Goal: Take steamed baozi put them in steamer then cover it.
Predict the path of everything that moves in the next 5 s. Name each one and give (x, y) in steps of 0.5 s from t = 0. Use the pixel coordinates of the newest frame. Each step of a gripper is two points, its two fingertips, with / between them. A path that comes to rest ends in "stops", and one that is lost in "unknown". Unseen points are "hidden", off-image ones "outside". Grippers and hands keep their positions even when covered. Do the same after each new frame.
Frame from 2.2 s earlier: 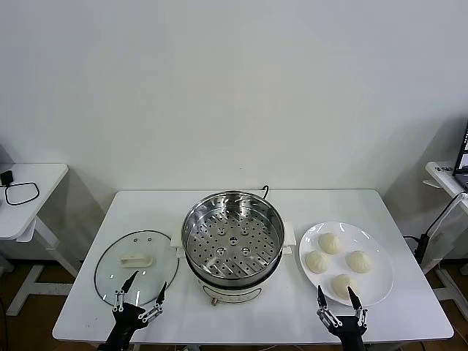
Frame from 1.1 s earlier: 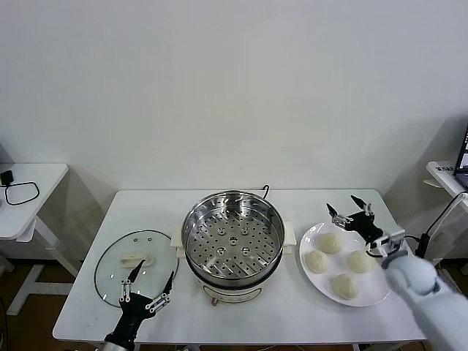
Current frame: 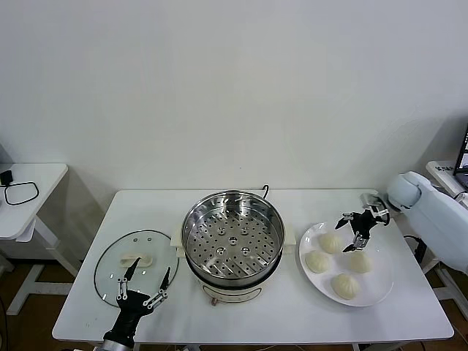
white baozi: (331, 243) (330, 243) (329, 241) (316, 220) (287, 201) (252, 208) (240, 217) (237, 218) stops
robot's right gripper: (339, 230)/(347, 253) (334, 231)/(342, 254) (333, 233)/(341, 252) (325, 207)/(336, 223) (276, 187)/(293, 199) (246, 205)/(265, 212) (231, 214)/(250, 219) (230, 204)/(256, 213) (296, 195)/(319, 216) (330, 236)/(345, 261) (324, 245)/(335, 270)

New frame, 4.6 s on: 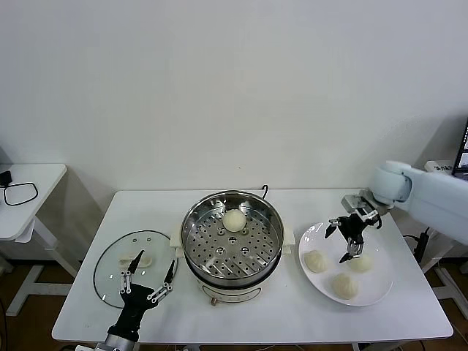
white baozi: (317, 261) (317, 261) (317, 261) (315, 259) (319, 221) (263, 211) (222, 233) (216, 237) (211, 240) stops
robot's right gripper: (330, 239)/(344, 264) (323, 246)/(333, 271) (318, 249)/(327, 273) (319, 248)/(327, 268) (317, 207)/(330, 226) (261, 204)/(273, 224) (222, 222)/(233, 242) (211, 227)/(220, 248) (215, 221)/(227, 246) (283, 206)/(299, 232) (335, 244)/(353, 269)

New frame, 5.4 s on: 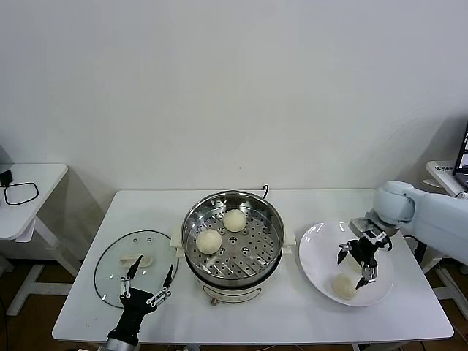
white baozi: (345, 286) (345, 286) (346, 282) (326, 252) (290, 219) (254, 240) (245, 252) (237, 263) stops
robot's right gripper: (343, 264)/(361, 289) (345, 274)/(362, 300) (346, 276)/(359, 297) (335, 245)/(348, 262) (284, 206)/(302, 218) (248, 235)/(269, 239) (235, 255)/(256, 254) (227, 267)/(252, 263) (223, 249)/(255, 247) (290, 191)/(313, 212) (353, 218)/(366, 243)

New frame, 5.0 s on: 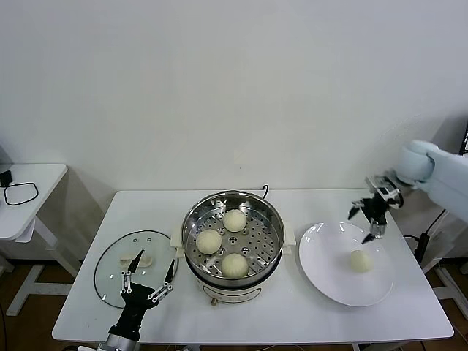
white baozi: (359, 261) (359, 261) (359, 261) (359, 259) (346, 240) (304, 215) (272, 229) (261, 237) (261, 240) stops
robot's left gripper: (141, 252)/(173, 261) (140, 253)/(172, 262) (139, 254)/(171, 264) (139, 254)/(171, 263) (141, 252)/(173, 261) (145, 250)/(177, 260) (145, 249)/(177, 259) (141, 250)/(173, 259) (140, 250)/(172, 259) (141, 250)/(173, 259) (140, 243)/(172, 252)
robot's right gripper: (353, 218)/(366, 243) (364, 240)/(373, 264) (362, 248)/(370, 273) (361, 252)/(367, 272) (356, 233)/(363, 251) (306, 205)/(317, 223) (274, 222)/(284, 240) (262, 227)/(271, 245) (262, 230)/(271, 248) (258, 226)/(270, 251) (233, 193)/(239, 222)

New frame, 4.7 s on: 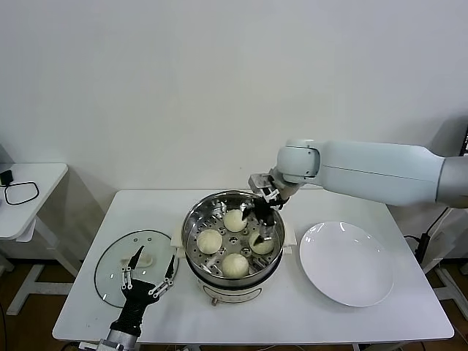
glass lid with white handle: (136, 268) (136, 268) (136, 268) (136, 268) (136, 268) (136, 268) (136, 268) (135, 268) (126, 258) (127, 226) (154, 205)
robot's left gripper: (141, 249)/(173, 258) (138, 237)/(171, 248) (136, 229)/(166, 243) (128, 245)/(146, 261) (129, 253)/(140, 269) (131, 248)/(139, 263) (134, 236)/(140, 251) (136, 237)/(140, 247) (132, 240)/(133, 242) (106, 202)/(108, 204) (146, 169)/(148, 172)
robot's right gripper: (250, 221)/(262, 247) (231, 157)/(226, 187) (305, 125)/(277, 139) (364, 182)/(334, 182) (373, 218)/(342, 215) (367, 229)/(337, 226) (367, 234)/(337, 230) (368, 234)/(338, 229) (366, 233)/(336, 229) (365, 232)/(335, 228) (369, 232)/(338, 227)

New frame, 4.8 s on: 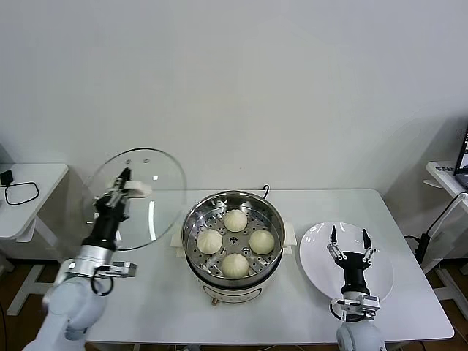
glass lid with white handle: (134, 199) (184, 214) (225, 227) (228, 230) (230, 232) stops
robot's left gripper: (116, 173)/(119, 175) (192, 179)/(193, 182) (226, 195)/(227, 198) (235, 200)/(235, 203) (236, 202)/(236, 205) (237, 204)/(237, 207) (237, 199)/(237, 213) (229, 203)/(231, 225) (184, 187)/(204, 209) (139, 198)/(168, 209) (129, 208)/(159, 215)
robot's right gripper: (367, 231)/(337, 227) (369, 232)/(339, 227) (374, 232)/(343, 227) (373, 233)/(342, 228) (373, 232)/(342, 227) (372, 233)/(342, 228) (371, 232)/(341, 227) (364, 229)/(334, 226) (357, 233)/(328, 231) (351, 241)/(323, 238) (351, 245)/(323, 242)

